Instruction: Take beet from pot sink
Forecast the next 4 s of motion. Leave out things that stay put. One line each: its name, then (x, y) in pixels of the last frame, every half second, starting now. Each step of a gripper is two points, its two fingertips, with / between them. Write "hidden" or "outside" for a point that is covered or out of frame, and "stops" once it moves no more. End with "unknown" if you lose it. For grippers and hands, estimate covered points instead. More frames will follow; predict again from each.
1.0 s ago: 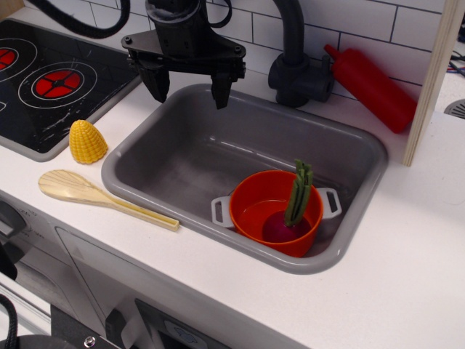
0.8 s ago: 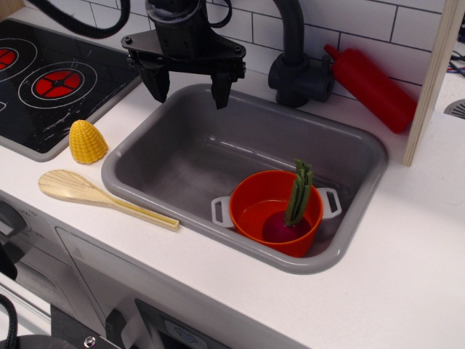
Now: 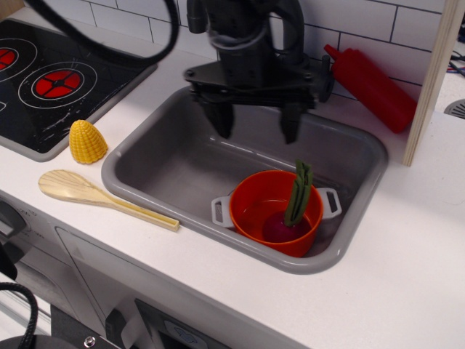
purple toy beet with green stalks: (292, 210) (292, 210) (292, 210) (292, 210) (285, 172) (245, 118) (219, 135) (201, 154) (201, 174)
black robot gripper: (225, 137)/(290, 142) (279, 177)/(343, 183) (286, 199)/(341, 209) (292, 203)/(314, 207) (280, 156)/(294, 157) (238, 102)/(252, 101) (215, 121)/(228, 120) (187, 127)/(209, 124) (156, 103)/(217, 96)

